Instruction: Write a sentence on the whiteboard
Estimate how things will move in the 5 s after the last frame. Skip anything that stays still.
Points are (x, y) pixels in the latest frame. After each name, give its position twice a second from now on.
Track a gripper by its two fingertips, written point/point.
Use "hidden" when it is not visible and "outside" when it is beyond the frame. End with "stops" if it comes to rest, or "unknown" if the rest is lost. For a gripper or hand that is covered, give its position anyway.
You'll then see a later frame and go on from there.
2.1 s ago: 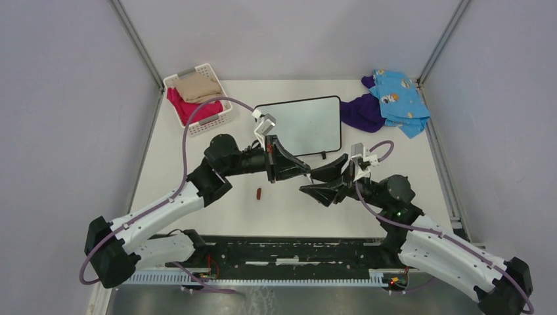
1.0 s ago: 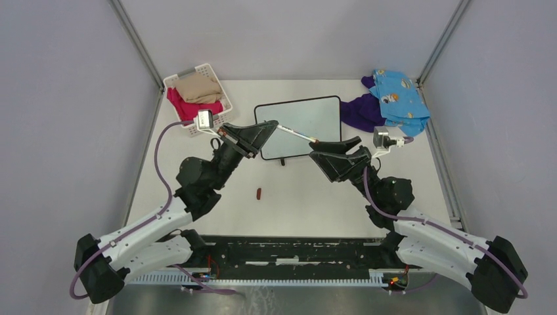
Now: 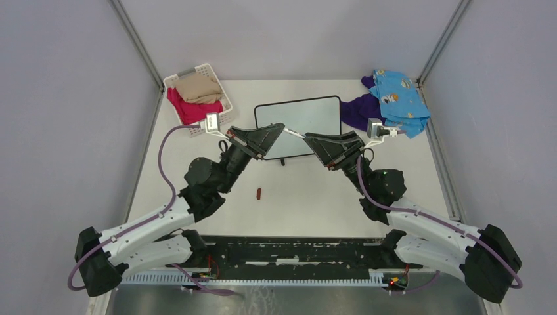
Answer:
white marker pen: (297, 134) (298, 135) (299, 136) (299, 136) (299, 137) (299, 137) (300, 137) (312, 136) (339, 146) (346, 157) (346, 159)
robot's left gripper: (282, 123)/(282, 123) (286, 124)/(286, 124) (286, 125)/(286, 125) (285, 125)/(285, 125) (286, 125)/(286, 125) (286, 125)/(286, 125) (286, 125)/(286, 125) (277, 135)/(286, 132) (240, 148)/(265, 152) (259, 148)/(282, 159) (255, 130)/(278, 133)
robot's right gripper: (305, 137)/(305, 134) (304, 137)/(304, 135) (304, 137)/(304, 134) (304, 137)/(304, 135) (303, 138)/(303, 135) (303, 137)/(303, 136) (303, 137)/(303, 136) (313, 138)/(314, 137) (343, 143)/(345, 142) (343, 155)/(345, 154) (342, 159)/(344, 158)

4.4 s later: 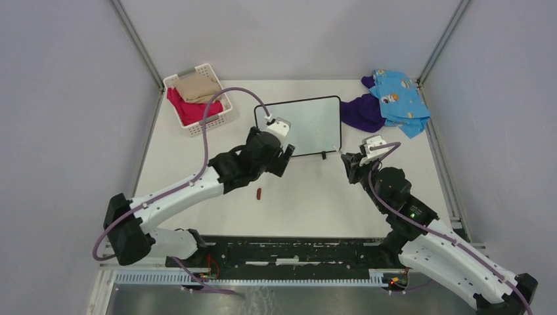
black-framed whiteboard: (298, 128) (298, 128) (298, 128) (298, 128) (298, 128) (299, 128) (300, 128) (306, 137) (309, 143) stops
robot's left gripper: (258, 148)/(281, 159) (252, 132)/(275, 134) (264, 138)/(284, 140) (274, 163)/(286, 163) (274, 163)/(285, 163) (279, 159)/(286, 159) (282, 160)/(285, 160) (285, 168)/(288, 168) (286, 175)/(291, 176) (276, 169)/(288, 169) (231, 136)/(259, 132)

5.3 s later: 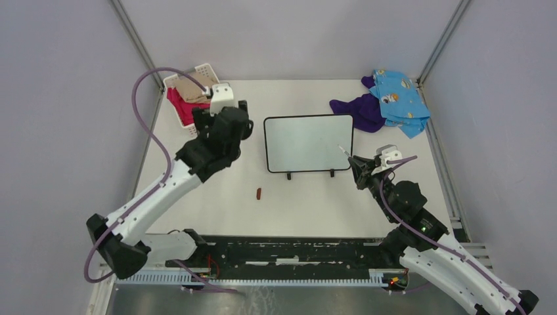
white marker pen: (353, 159) (353, 159) (352, 158) (352, 159) (352, 157) (351, 156) (350, 156) (343, 156) (337, 156) (330, 157) (321, 156)
robot's left gripper: (205, 122)/(234, 116) (194, 119)/(222, 117) (198, 115)/(219, 105) (226, 115)/(238, 110) (240, 124)/(245, 120) (231, 112)/(247, 110) (227, 122)/(245, 116) (254, 133)/(266, 133) (263, 137)/(268, 138) (270, 140)/(272, 142) (272, 146)/(274, 147)
robot's right gripper: (349, 157)/(351, 156) (350, 156)/(352, 156) (350, 157)/(352, 156) (348, 157)/(350, 156) (349, 154)/(351, 153) (349, 154)/(350, 153) (348, 153)/(350, 152) (345, 154)/(347, 153) (340, 155)/(341, 154) (326, 155)/(328, 154) (320, 154)/(322, 153)

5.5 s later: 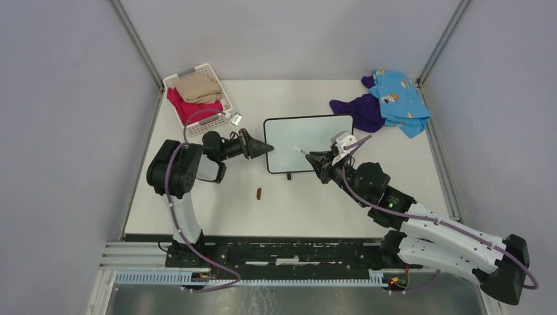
white marker pen: (311, 156) (309, 157) (305, 156) (299, 153) (294, 150) (286, 145) (282, 142) (284, 140) (286, 142) (290, 145) (292, 142)
robot's right gripper: (307, 154)/(309, 153) (304, 156)/(306, 154) (306, 152)/(307, 151) (297, 152)/(299, 151) (292, 147)/(294, 146) (283, 141)/(285, 140) (283, 139)/(285, 138) (285, 138)/(287, 137) (288, 141)/(289, 140) (292, 143)/(293, 142) (292, 137)/(293, 136)

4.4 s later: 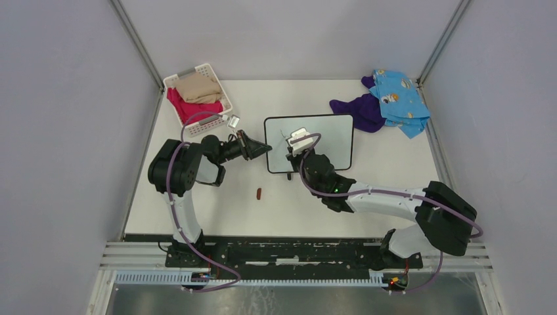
white marker pen: (290, 145) (292, 142) (292, 140) (291, 141) (289, 146) (292, 145) (300, 142) stops

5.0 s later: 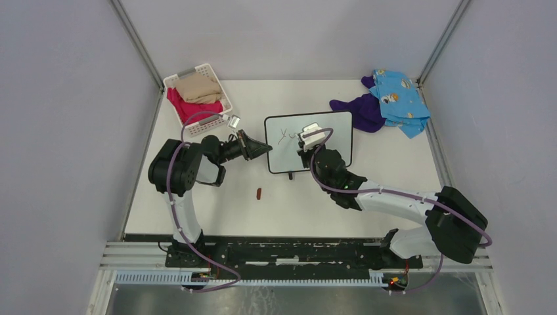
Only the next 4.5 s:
robot's right gripper: (301, 141)/(303, 140) (298, 140)/(299, 139) (297, 142)/(299, 141) (303, 139)/(304, 138) (304, 140)/(306, 139) (305, 139)/(307, 138) (306, 142)/(308, 141) (310, 146)/(311, 146) (312, 144)/(314, 144) (311, 138)/(312, 137)

